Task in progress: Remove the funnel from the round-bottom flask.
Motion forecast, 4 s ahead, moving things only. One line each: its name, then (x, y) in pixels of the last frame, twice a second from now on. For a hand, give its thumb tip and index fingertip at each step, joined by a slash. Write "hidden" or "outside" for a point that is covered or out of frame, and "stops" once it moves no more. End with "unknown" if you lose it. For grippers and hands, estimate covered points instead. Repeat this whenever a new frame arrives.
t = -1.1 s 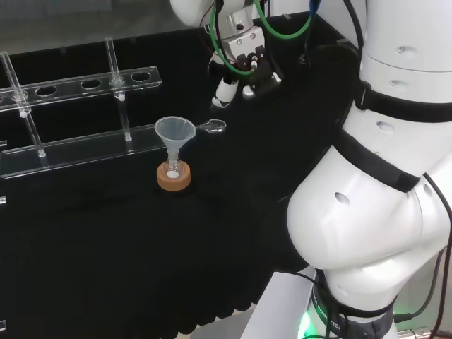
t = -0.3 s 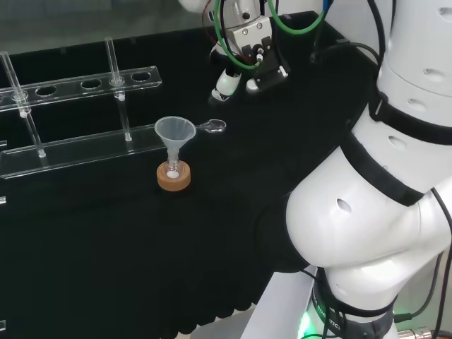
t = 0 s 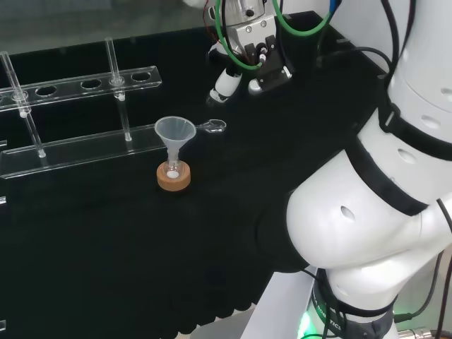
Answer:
translucent plastic funnel: (174, 137) (174, 137) (174, 137) (174, 137) (174, 137) (174, 137) (176, 138) (174, 130) (169, 106)
white robot hand: (210, 102)/(210, 57) (200, 121)/(199, 73) (182, 134)/(180, 82) (171, 145)/(168, 95) (166, 149)/(164, 102) (162, 153)/(160, 109) (164, 155)/(163, 117) (163, 147)/(163, 113) (156, 125)/(158, 90)

